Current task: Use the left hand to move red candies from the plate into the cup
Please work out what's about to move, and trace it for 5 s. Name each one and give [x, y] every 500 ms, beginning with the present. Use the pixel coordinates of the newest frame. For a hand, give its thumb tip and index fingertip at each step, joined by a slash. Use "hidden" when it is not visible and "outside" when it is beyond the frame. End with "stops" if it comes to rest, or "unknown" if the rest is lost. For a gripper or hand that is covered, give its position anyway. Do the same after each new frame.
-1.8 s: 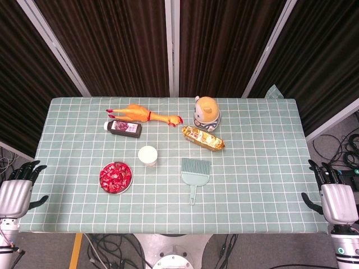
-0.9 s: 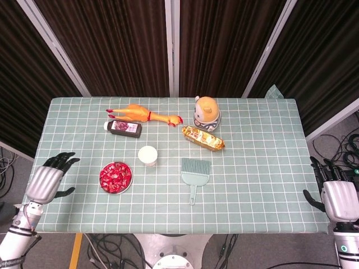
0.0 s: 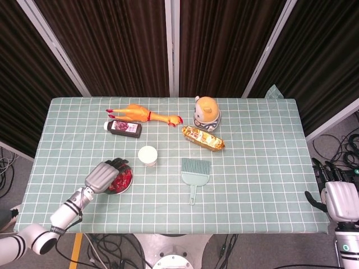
red wrapped candy: [121, 175] [121, 175] [122, 178] [128, 170] [144, 158] [149, 153] [148, 156] stops
left hand: [116, 191]/[130, 168] [117, 187]/[127, 169] [120, 182]/[123, 174] [126, 172]/[130, 166] [141, 160]/[146, 154] [147, 156]/[151, 149] [142, 154]/[151, 143] [116, 172]/[127, 150] [109, 191]/[120, 165] [112, 192]/[120, 171] [113, 191]/[119, 174]
right hand: [306, 192]/[313, 159] [307, 192]/[314, 159] [308, 193]/[315, 160] [310, 192]/[317, 159] [314, 191]/[323, 157] [316, 191]/[326, 157] [316, 191]/[326, 157] [312, 190]/[322, 156] stops

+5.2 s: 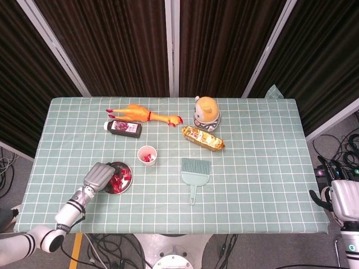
red wrapped candy: [114, 179] [112, 177] [120, 163] [145, 150] [147, 152] stops
left hand: [112, 191]/[119, 175] [112, 183]/[116, 173] [124, 165]/[126, 159] [147, 153]/[150, 147] [146, 155]/[151, 147] [146, 156]/[152, 148] [147, 156]/[155, 147] [149, 157]/[157, 146] [138, 155]/[147, 135] [104, 170]/[112, 149] [93, 175]/[99, 161]
right hand: [310, 191]/[319, 157] [311, 191]/[320, 156] [313, 190]/[323, 156] [322, 187]/[332, 152] [321, 187]/[330, 152] [322, 188]/[331, 153] [321, 187]/[331, 153] [321, 187]/[330, 152] [321, 187]/[330, 152] [315, 185]/[324, 150] [315, 185]/[323, 151]

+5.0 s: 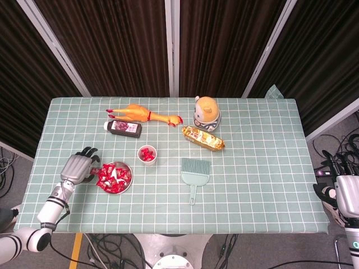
red wrapped candy: [95, 171] [95, 171] [96, 173] [94, 172] [93, 168] [125, 156] [144, 151] stops
left hand: [93, 175]/[99, 161] [94, 179]/[98, 168] [96, 177]/[99, 169] [94, 176]/[97, 169] [93, 173]/[95, 165] [124, 160]/[128, 154] [142, 156]/[148, 150] [138, 160]/[147, 144] [109, 178]/[116, 162] [100, 189]/[108, 174] [100, 189]/[107, 180]
right hand: [315, 185]/[323, 151] [315, 186]/[324, 151] [315, 186]/[324, 152] [316, 186]/[325, 152] [316, 186]/[325, 151] [318, 186]/[327, 151] [321, 187]/[331, 152] [320, 186]/[329, 151] [316, 185]/[325, 150] stops

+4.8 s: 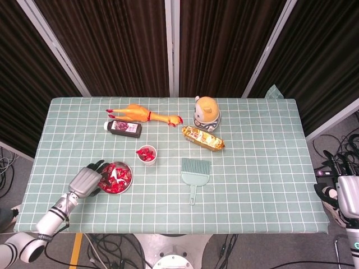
red wrapped candy: [103, 183] [103, 183] [102, 181] [111, 170] [132, 157] [147, 153] stops
left hand: [100, 189]/[107, 180] [100, 188]/[107, 181] [101, 186]/[106, 180] [111, 173]/[114, 166] [132, 161]/[136, 153] [147, 158]/[153, 147] [142, 155]/[150, 139] [127, 165]/[134, 150] [116, 186]/[122, 173] [119, 197]/[127, 186] [112, 194]/[122, 176]
right hand: [315, 186]/[324, 151] [316, 186]/[325, 151] [316, 186]/[325, 151] [312, 188]/[319, 154] [308, 190]/[312, 156] [309, 190]/[314, 156] stops

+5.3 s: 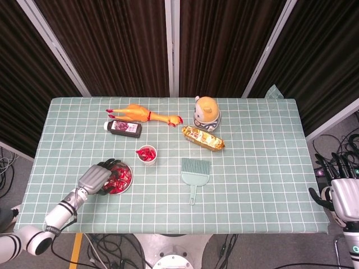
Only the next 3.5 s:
left hand: [108, 192]/[119, 170] [114, 188]/[121, 177] [114, 188]/[121, 178] [114, 189]/[121, 180] [115, 183]/[120, 178] [124, 170]/[127, 164] [143, 157]/[147, 150] [148, 156]/[154, 149]

